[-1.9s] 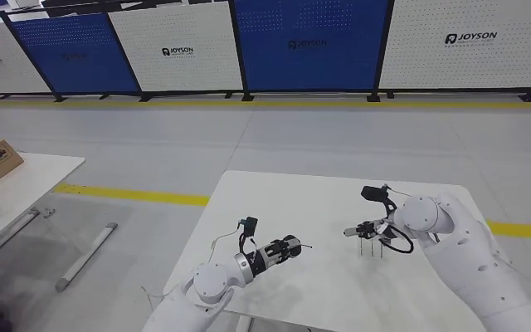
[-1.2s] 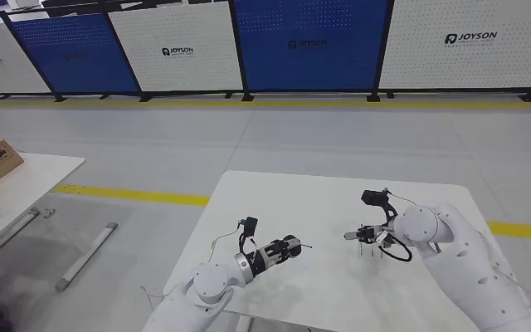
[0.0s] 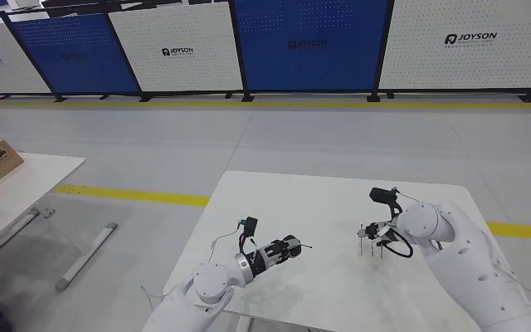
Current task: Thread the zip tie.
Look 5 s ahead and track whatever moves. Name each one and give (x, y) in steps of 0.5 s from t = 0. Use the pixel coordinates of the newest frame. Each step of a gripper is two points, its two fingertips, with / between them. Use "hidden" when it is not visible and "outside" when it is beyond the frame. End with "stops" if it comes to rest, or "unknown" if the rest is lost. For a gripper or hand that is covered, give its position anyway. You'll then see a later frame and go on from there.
black zip tie: (372, 241) (372, 241) (372, 241) (372, 241) (372, 241) (372, 241) (370, 239) (374, 231) (379, 232) (377, 226) (377, 237)
robot's right gripper: (355, 234)/(377, 238) (360, 234)/(380, 239) (359, 234)/(379, 240) (361, 235)/(377, 239) (361, 237)/(377, 241) (365, 239)/(374, 241) (368, 239)/(369, 239) (369, 228)/(370, 228) (377, 230)/(378, 230) (375, 223)/(376, 223) (375, 233)/(376, 233)

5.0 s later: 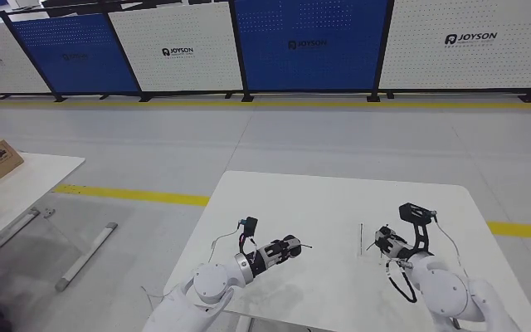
black zip tie: (300, 245) (300, 245) (300, 245) (302, 247) (307, 251) (311, 254) (313, 253) (316, 252) stops
black zip tie: (377, 237) (377, 237) (385, 242) (375, 247) (368, 251) (363, 252) (358, 252) (353, 252) (349, 251) (346, 251) (344, 251)
robot's left gripper: (300, 240)/(300, 240) (300, 240)/(300, 240) (300, 240)/(300, 240) (300, 240)/(300, 240) (311, 250)/(312, 250) (314, 246)/(314, 246) (319, 247)/(319, 247) stops
robot's right gripper: (375, 233)/(376, 233) (375, 233)/(376, 233) (382, 235)/(382, 235) (372, 244)/(373, 244) (364, 246)/(364, 246) (362, 243)/(362, 243) (357, 243)/(357, 243) (347, 245)/(347, 245) (351, 244)/(352, 244) (349, 244)/(349, 244) (346, 244)/(347, 244)

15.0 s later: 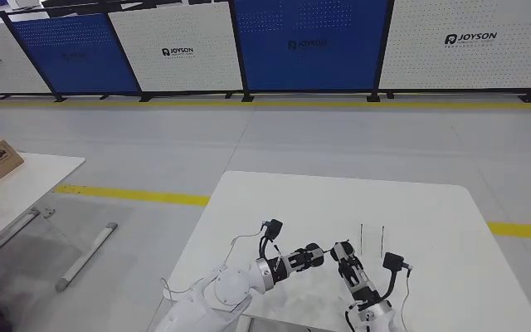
black zip tie: (322, 251) (321, 251) (322, 250) (324, 249) (324, 251) (324, 251) (323, 251) (316, 244) (313, 239) (315, 239) (324, 245)
black zip tie: (334, 248) (337, 248) (339, 247) (341, 246) (339, 247) (339, 247) (338, 247) (332, 241) (327, 235) (330, 234) (339, 242)
robot's left gripper: (324, 250)/(324, 250) (318, 252)/(329, 247) (322, 248)/(323, 248) (320, 248)/(325, 245) (322, 250)/(328, 246) (324, 247)/(325, 246) (324, 247)/(325, 247) (317, 240)/(318, 240) (313, 238)/(313, 238) (317, 236)/(317, 236) (321, 239)/(322, 239)
robot's right gripper: (335, 242)/(335, 242) (341, 241)/(341, 241) (341, 241)/(341, 241) (346, 239)/(346, 239) (342, 241)/(342, 241) (342, 241)/(342, 241) (341, 241)/(341, 241) (338, 242)/(351, 246) (342, 247)/(357, 251) (331, 253)/(364, 253) (324, 256)/(358, 252)

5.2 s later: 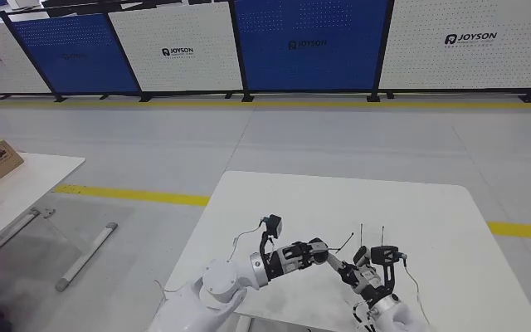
black zip tie: (343, 246) (342, 243) (342, 241) (342, 240) (342, 243) (341, 244) (337, 245) (333, 248) stops
robot's right gripper: (324, 255)/(357, 250) (323, 255)/(358, 249) (329, 248)/(336, 246) (324, 248)/(338, 245) (327, 246)/(337, 244) (332, 245)/(332, 245) (330, 247)/(331, 246) (331, 248)/(331, 248) (331, 247)/(331, 247) (328, 247)/(328, 247) (327, 248)/(327, 248)

